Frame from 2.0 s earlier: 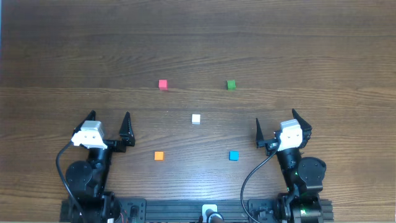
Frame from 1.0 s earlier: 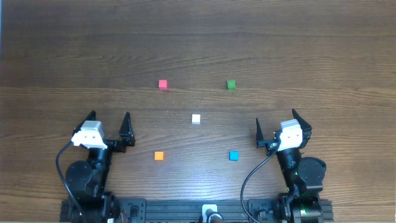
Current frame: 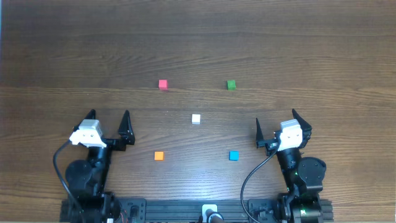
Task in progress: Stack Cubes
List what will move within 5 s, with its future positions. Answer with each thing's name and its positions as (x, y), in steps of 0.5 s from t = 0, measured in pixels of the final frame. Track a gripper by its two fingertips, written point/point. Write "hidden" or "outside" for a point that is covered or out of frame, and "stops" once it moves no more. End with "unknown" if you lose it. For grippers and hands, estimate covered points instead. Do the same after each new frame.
robot's left gripper: (95, 111)/(127, 112) (110, 76)/(140, 74) (148, 54)/(176, 52) (153, 77)/(178, 75) (154, 85)/(177, 83) (159, 85)/(172, 84) (163, 85)/(168, 85) (161, 84)/(167, 83) (197, 98)/(205, 97) (198, 104)/(204, 104) (195, 112)/(201, 112)

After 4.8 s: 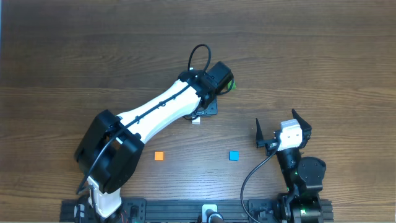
robot's left gripper: (196, 110)/(202, 109) (195, 114)/(202, 113) (194, 117)/(200, 117) (194, 117)/(201, 117) (191, 117)/(202, 117) (183, 115)/(211, 114) (160, 134)/(190, 131) (151, 154)/(178, 151) (153, 156)/(176, 153) (156, 155)/(169, 154) (160, 156)/(166, 155)

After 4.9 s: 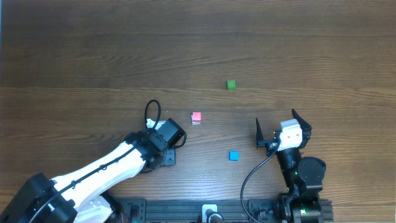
robot's left gripper: (160, 156)/(167, 155) (161, 153)/(168, 152) (189, 110)/(196, 110) (193, 108)/(200, 108) (194, 112)/(200, 111) (194, 112)/(201, 112) (194, 113)/(201, 112) (193, 113)/(204, 113) (186, 108)/(215, 107) (147, 47)/(181, 36) (78, 70)/(110, 61)

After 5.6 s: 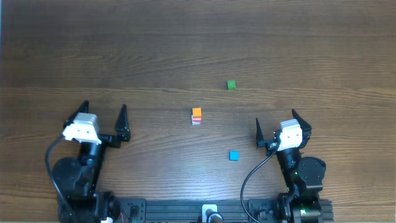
robot's left gripper: (89, 101)/(124, 106) (99, 106)/(133, 114) (106, 110)/(138, 118) stops
robot's right gripper: (258, 119)/(291, 111) (258, 119)/(291, 111) (258, 119)/(291, 111) (258, 119)/(291, 111) (259, 118)/(292, 110) (263, 110)/(297, 103) (258, 78)/(295, 69) (212, 70)/(243, 64) (218, 79)/(245, 80) (222, 85)/(245, 86) (224, 87)/(239, 86)

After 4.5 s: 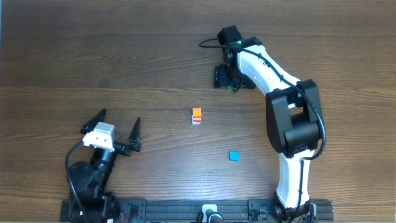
robot's right gripper: (222, 85)/(245, 86) (224, 87)/(239, 86) (227, 87)/(237, 86) (228, 88)/(235, 88) (228, 89)/(233, 88) (215, 88)/(220, 87) (194, 103)/(199, 102) (196, 110)/(201, 110) stops

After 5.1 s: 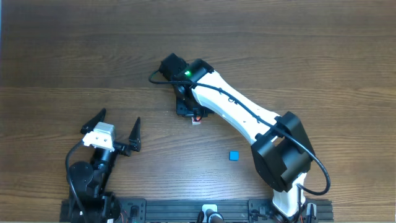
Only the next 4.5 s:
robot's right gripper: (194, 113)/(199, 112) (192, 113)/(202, 113) (184, 114)/(213, 113) (194, 124)/(227, 119) (222, 152)/(252, 151) (222, 154)/(250, 155) (222, 153)/(247, 154) (227, 155)/(242, 156) (230, 155)/(238, 155) (231, 154)/(235, 154)

